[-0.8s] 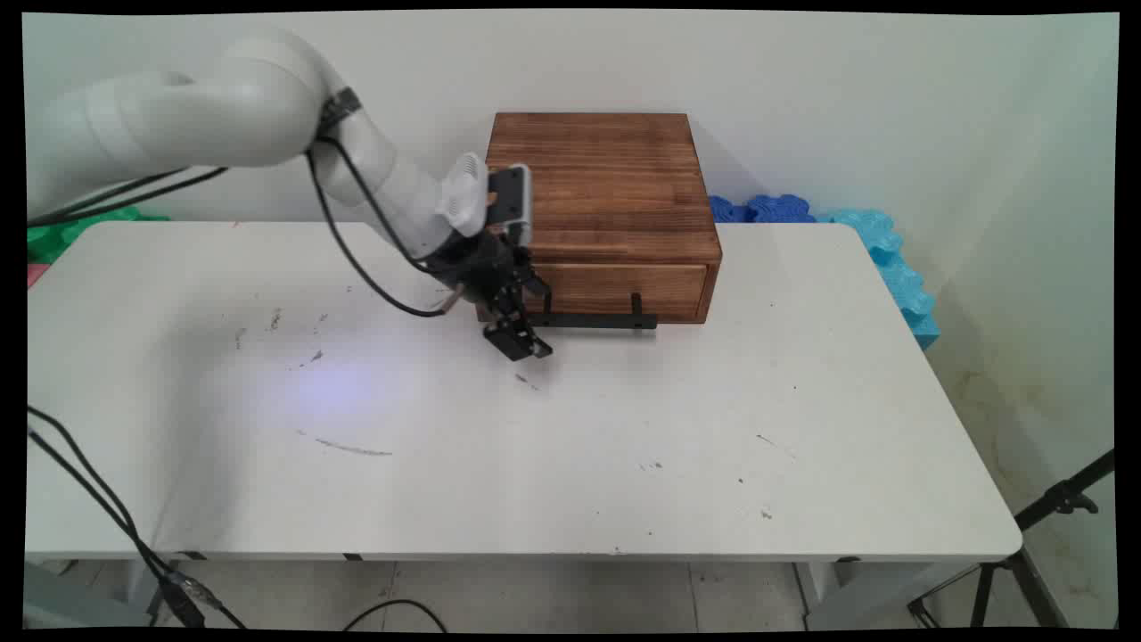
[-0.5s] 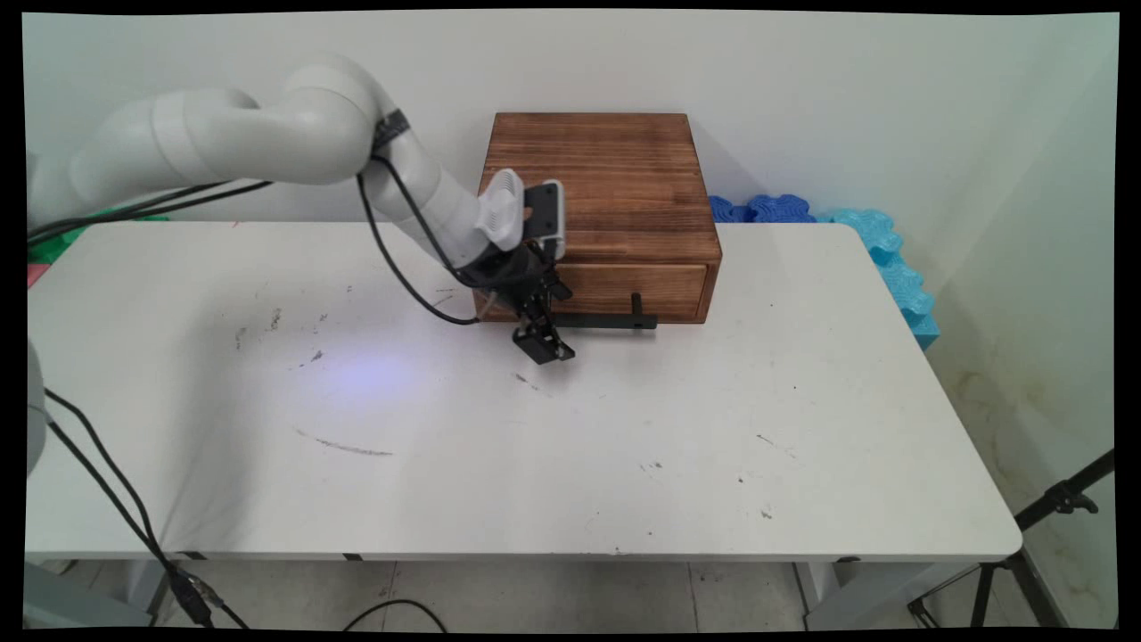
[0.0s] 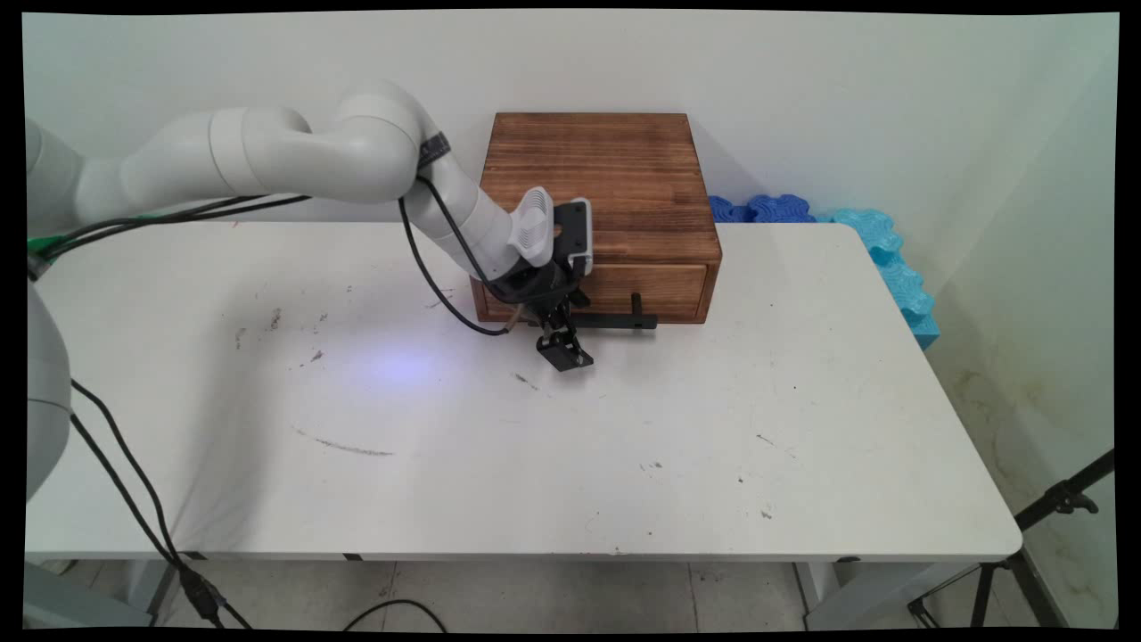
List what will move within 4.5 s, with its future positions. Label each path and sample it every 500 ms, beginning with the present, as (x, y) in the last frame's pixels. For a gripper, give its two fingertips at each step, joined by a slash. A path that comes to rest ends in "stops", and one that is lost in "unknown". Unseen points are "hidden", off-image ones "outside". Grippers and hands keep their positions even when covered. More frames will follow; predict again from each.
wooden drawer with black handle: (594, 235) (594, 235) (594, 239) (594, 247) (595, 266) (596, 286) (598, 307) (600, 330) (601, 350) (603, 362)
blue snack pack: hidden hidden hidden hidden hidden (590, 269) (590, 287) (590, 306) (590, 324) (590, 335)
orange snack packet: hidden hidden hidden hidden hidden (581, 287) (581, 305) (581, 326) (581, 346) (581, 358)
black snack packet: hidden hidden hidden hidden (641, 278) (643, 299) (644, 321) (646, 342) (647, 362) (647, 374)
robot gripper: (585, 362)/(583, 300) (593, 369)/(590, 308) (598, 381)/(594, 318) (603, 398)/(598, 333) (609, 428)/(601, 359) (610, 462)/(601, 388) (611, 497)/(600, 418) (610, 530)/(598, 449) (606, 563)/(594, 477) (603, 583)/(592, 494)

